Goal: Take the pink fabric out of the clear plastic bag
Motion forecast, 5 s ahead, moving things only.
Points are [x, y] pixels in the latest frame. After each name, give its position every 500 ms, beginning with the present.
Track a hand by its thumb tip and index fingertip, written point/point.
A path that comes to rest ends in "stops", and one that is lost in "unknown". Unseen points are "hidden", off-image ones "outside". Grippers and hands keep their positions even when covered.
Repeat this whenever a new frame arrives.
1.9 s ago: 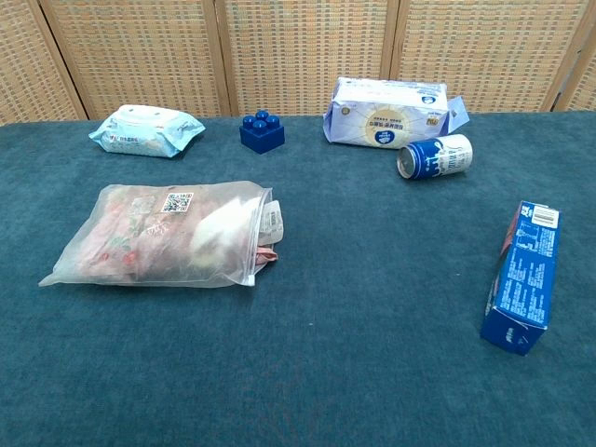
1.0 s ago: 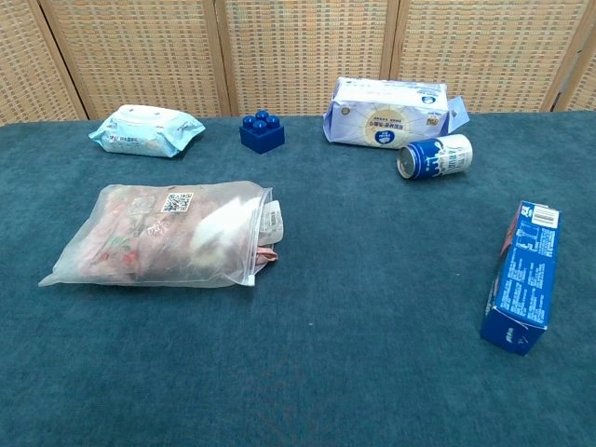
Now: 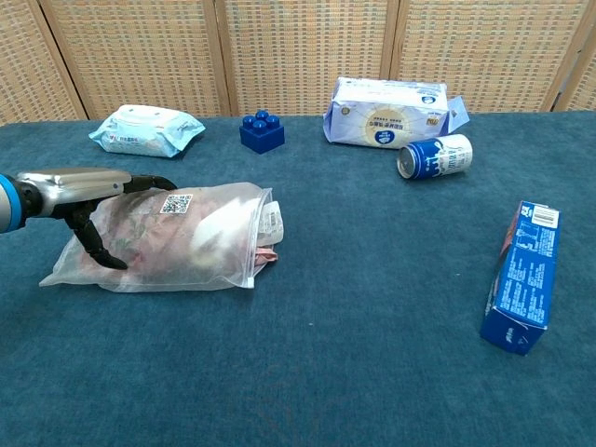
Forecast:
clear plastic bag: [169, 238] [177, 233] [193, 156] [256, 115] [308, 89] [348, 82] [372, 80] [361, 70] [364, 59] [366, 50] [367, 50]
pink floral fabric: [175, 237] [184, 231] [202, 154] [266, 113] [319, 87] [359, 79] [379, 77] [369, 67] [372, 55] [374, 46] [375, 46]
left robot hand: [127, 267]/[177, 188] [161, 248]/[184, 198] [175, 182]/[197, 117] [235, 154]/[252, 83] [283, 135]/[299, 60] [321, 128]/[336, 53] [342, 123]/[357, 49] [333, 111]/[348, 34] [337, 96]/[349, 20] [341, 84]/[351, 10] [341, 83]/[350, 9]
right robot hand: outside outside outside outside [555, 63]/[517, 4] [479, 50]/[457, 0] [422, 50]/[406, 0] [407, 52]/[389, 1] [393, 62]/[376, 7] [386, 72]/[368, 14] [385, 80]/[374, 23]

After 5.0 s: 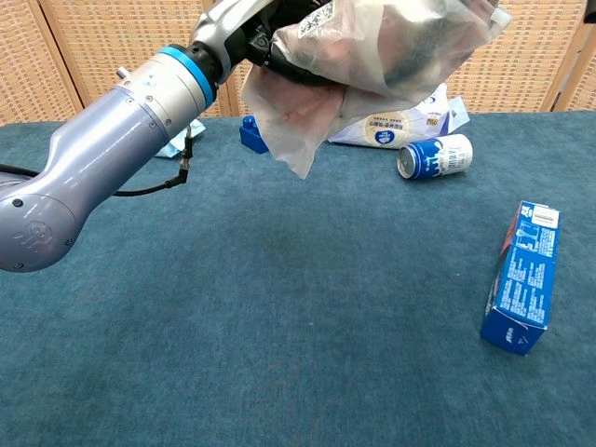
clear plastic bag: [367, 50] [366, 47] [364, 44] [362, 48] [361, 66] [385, 107] [391, 120] [383, 122] [375, 125] [383, 129] [367, 130]
pink floral fabric: [375, 46] [374, 42] [374, 39] [374, 42] [378, 61] [392, 103] [394, 115] [386, 117] [378, 120] [386, 124] [374, 126]
left robot hand: [341, 83]/[350, 9] [339, 79]/[348, 7] [335, 77]/[345, 4] [326, 83]/[338, 4] [302, 97]/[316, 1] [244, 116]/[261, 8] [204, 164]/[237, 66] [219, 180]/[260, 84] [246, 182]/[283, 98] [258, 178]/[299, 111] [250, 168]/[291, 109]
right robot hand: [385, 80]/[374, 23] [378, 45]/[382, 28] [378, 33]/[381, 22] [393, 37]/[388, 22] [408, 40]/[396, 26] [419, 43]/[399, 31] [417, 45]/[394, 33] [407, 46]/[384, 34] [399, 49]/[375, 37] [400, 53]/[377, 40] [402, 61]/[381, 46]

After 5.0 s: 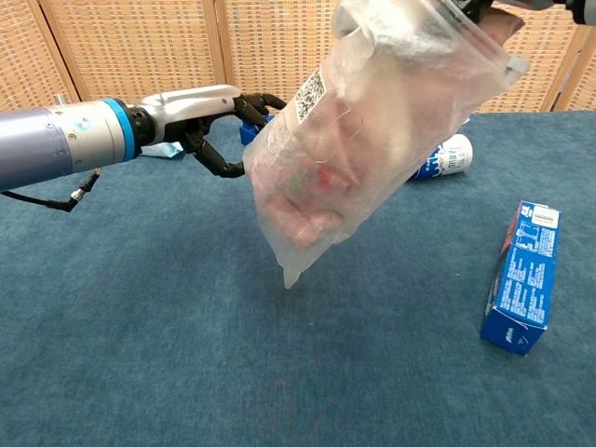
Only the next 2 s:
clear plastic bag: [367, 130] [189, 152] [79, 171] [37, 190] [33, 202]
pink floral fabric: [374, 126] [403, 154] [449, 185] [473, 202] [456, 198]
left robot hand: [250, 168]/[291, 109] [78, 122]/[114, 64] outside outside outside
right robot hand: [402, 61]/[381, 46] [448, 72]/[428, 64] [488, 87]/[470, 79] [509, 97]/[494, 87] outside

